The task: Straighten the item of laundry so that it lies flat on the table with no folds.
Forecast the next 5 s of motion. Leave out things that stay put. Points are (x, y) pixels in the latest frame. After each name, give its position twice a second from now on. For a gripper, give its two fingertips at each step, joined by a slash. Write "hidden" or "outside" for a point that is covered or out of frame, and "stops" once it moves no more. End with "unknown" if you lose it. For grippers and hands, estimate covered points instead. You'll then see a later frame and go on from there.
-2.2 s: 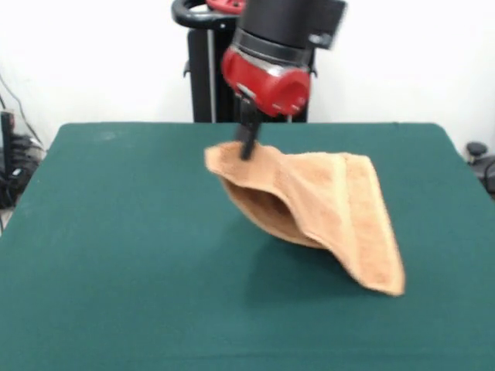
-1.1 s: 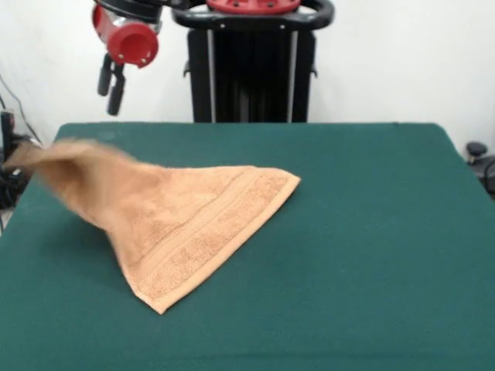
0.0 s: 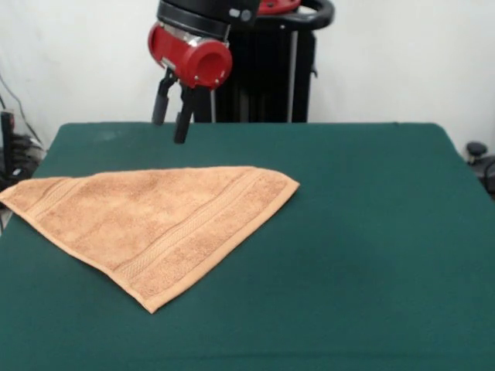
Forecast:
gripper: (174, 134)/(160, 121) (165, 173)/(149, 158) (156, 231)/(141, 212) (182, 275)/(166, 254) (208, 296)/(190, 275) (198, 299)/(178, 275) (164, 293)/(149, 268) (132, 292)/(122, 267) (138, 297)/(130, 273) stops

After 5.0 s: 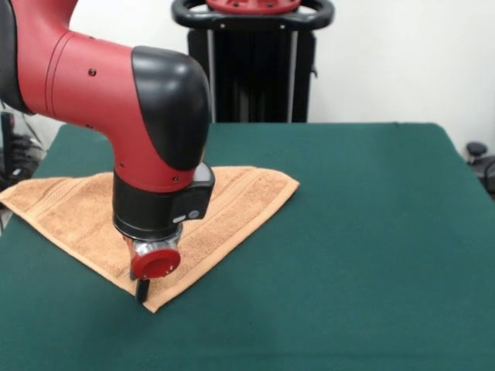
orange towel: (152, 218) (151, 220) (152, 218) (147, 202) (161, 187) (151, 165) (173, 139) (189, 123) (179, 121) (178, 143) (179, 150)
gripper: (139, 298)/(133, 274) (141, 291)/(141, 291) (148, 287)/(148, 287) (165, 215)/(165, 215) (172, 139)/(172, 139) (187, 93)/(187, 93) (206, 50)/(206, 50) (198, 19)/(198, 19) (157, 20)/(157, 20) (163, 39)/(152, 17) (161, 51)/(150, 30)

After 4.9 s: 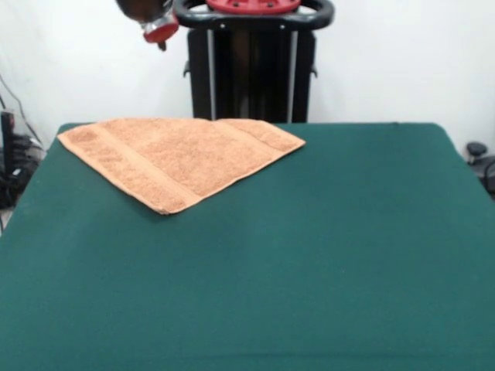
gripper: (163, 44)/(152, 22) (142, 116)/(132, 98) (164, 169)/(154, 151) (198, 184)/(188, 167) (201, 194)/(190, 177) (197, 195)/(185, 177) (191, 199)/(180, 182) (189, 200)/(181, 184) stops

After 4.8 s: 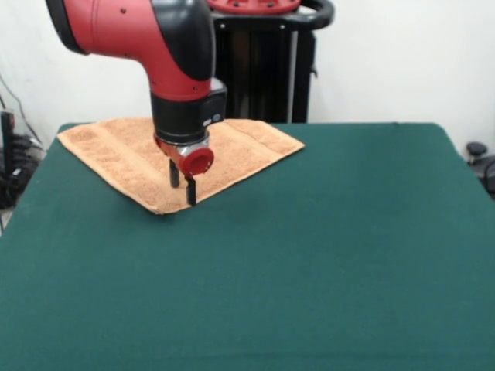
orange towel: (178, 151) (177, 151) (177, 151) (177, 153) (177, 153) (177, 153) (177, 153) (177, 155) (177, 166) (178, 190) (179, 207)
gripper: (190, 200)/(179, 186) (189, 200)/(178, 187) (190, 200)/(178, 187) (182, 195)/(182, 195) (182, 195)/(182, 195) (182, 195)/(182, 195) (183, 196)/(183, 196) (183, 196)/(183, 196) (186, 207)/(186, 207) (197, 235)/(197, 235) (209, 258)/(193, 244)

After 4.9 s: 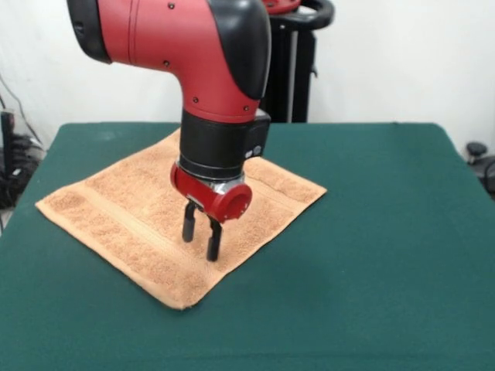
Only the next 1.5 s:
gripper: (206, 254)/(195, 244) (221, 263)/(202, 247) (210, 233)/(189, 219) (177, 205)/(157, 191)

